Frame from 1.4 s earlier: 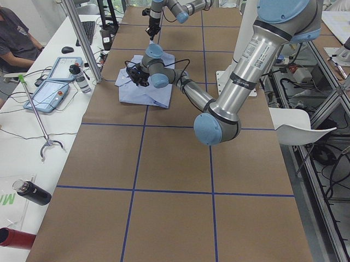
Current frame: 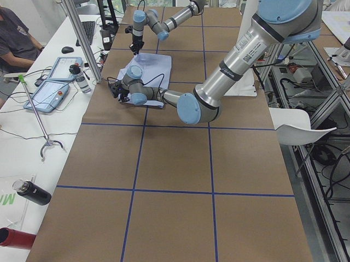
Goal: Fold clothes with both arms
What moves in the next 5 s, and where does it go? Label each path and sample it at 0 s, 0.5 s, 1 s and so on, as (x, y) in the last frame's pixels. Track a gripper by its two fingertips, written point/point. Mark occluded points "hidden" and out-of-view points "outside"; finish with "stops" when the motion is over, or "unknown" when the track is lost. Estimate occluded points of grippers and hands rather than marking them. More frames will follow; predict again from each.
light blue shirt: (147, 80) (147, 80) (147, 80) (147, 80) (147, 80) (147, 80) (147, 80) (153, 78) (162, 75) (171, 72) (179, 71)
robot's left gripper: (120, 100)/(118, 96) (117, 97)/(113, 90) (121, 96)/(117, 88) (122, 96)/(118, 88) (122, 98)/(118, 90) (122, 99)/(118, 91) (122, 99)/(118, 91) (122, 98)/(118, 90) (122, 95)/(119, 87) (128, 89)/(125, 81) (137, 90)/(134, 82)
robot's right gripper: (135, 55)/(138, 54) (130, 50)/(138, 47) (147, 50)/(156, 48) (162, 55)/(170, 53) (166, 59)/(173, 57) (167, 60)/(173, 58) (168, 60)/(172, 58) (170, 58)/(170, 58) (180, 54)/(180, 54) (207, 54)/(207, 54) (224, 57)/(226, 54)

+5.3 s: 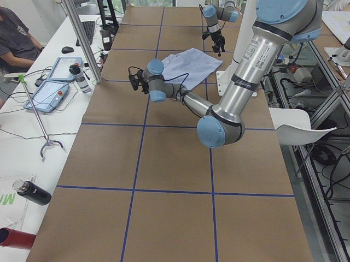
light blue shirt: (184, 70) (184, 70) (184, 70) (184, 70) (184, 70) (181, 72) (174, 75) (169, 78) (163, 81) stops
robot's left gripper: (151, 93)/(147, 84) (173, 98)/(168, 90) (178, 100)/(173, 92) (177, 99)/(174, 93) (176, 97)/(175, 94) (171, 95)/(171, 95) (142, 93)/(142, 93) (125, 91)/(125, 91) (130, 90)/(128, 82) (134, 89)/(133, 81) (135, 90)/(133, 81)
robot's right gripper: (212, 54)/(218, 49) (186, 47)/(194, 44) (180, 47)/(189, 45) (180, 47)/(188, 44) (180, 47)/(189, 44) (180, 46)/(189, 44) (179, 46)/(188, 44) (177, 49)/(185, 47) (183, 60)/(191, 57) (191, 67)/(197, 63) (191, 69)/(197, 65)

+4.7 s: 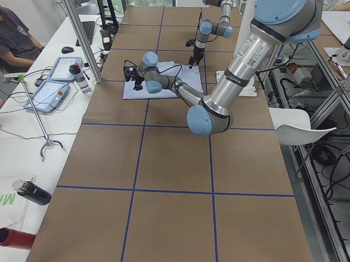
robot's left gripper: (135, 89)/(133, 81) (135, 90)/(133, 82) (135, 90)/(134, 82) (136, 89)/(134, 81) (137, 88)/(135, 80) (154, 89)/(151, 81) (184, 92)/(179, 84) (200, 95)/(195, 88) (202, 96)/(198, 90) (202, 96)/(200, 92) (202, 95)/(202, 95)
robot's right gripper: (191, 68)/(197, 65) (191, 69)/(197, 65) (192, 69)/(196, 66) (193, 69)/(195, 68) (194, 67)/(194, 67) (196, 65)/(196, 65) (199, 65)/(199, 65) stops

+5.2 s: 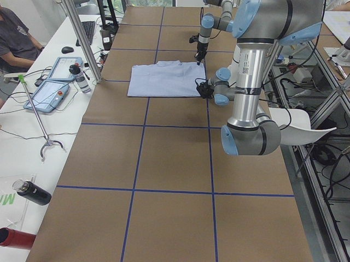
light blue shirt: (167, 80) (167, 80) (167, 79) (167, 79) (168, 79) (173, 76) (170, 76) (165, 76) (161, 77) (157, 77) (150, 76)
robot's left gripper: (202, 95)/(202, 94) (203, 94)/(202, 93) (204, 93)/(203, 92) (205, 92)/(205, 92) (206, 88)/(206, 88) (209, 75)/(209, 75) (191, 65)/(191, 65) (167, 69)/(167, 69) (155, 78)/(155, 78) (149, 84)/(149, 83) (143, 90)/(143, 90)
robot's right gripper: (199, 65)/(199, 65) (199, 65)/(199, 64) (199, 65)/(199, 64) (199, 65)/(199, 64) (199, 64)/(199, 64) (204, 54)/(204, 54) (190, 49)/(191, 49) (173, 49)/(173, 49) (160, 53)/(160, 53) (150, 59)/(150, 59) (142, 64)/(142, 64)

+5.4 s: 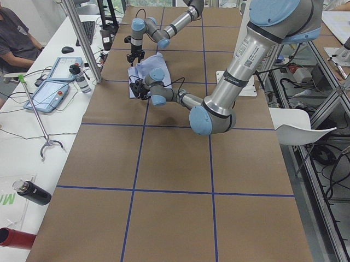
robot's left gripper: (139, 97)/(136, 92) (134, 96)/(131, 89) (133, 103)/(132, 96) (131, 127)/(133, 119) (133, 161)/(138, 152) (141, 179)/(147, 170) (143, 186)/(150, 177) (145, 182)/(152, 172) (146, 184)/(156, 169) (140, 180)/(148, 164) (139, 181)/(147, 163)
robot's right gripper: (133, 66)/(139, 65) (125, 57)/(134, 54) (129, 47)/(136, 43) (140, 33)/(144, 29) (150, 20)/(151, 16) (163, 14)/(162, 9) (170, 12)/(169, 8) stops

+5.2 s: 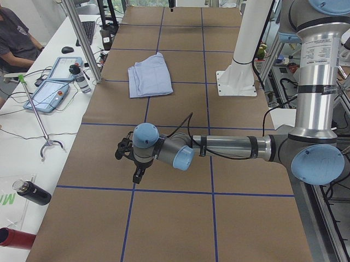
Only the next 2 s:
robot's left gripper: (139, 180)/(147, 162) (147, 177)/(155, 159) stops

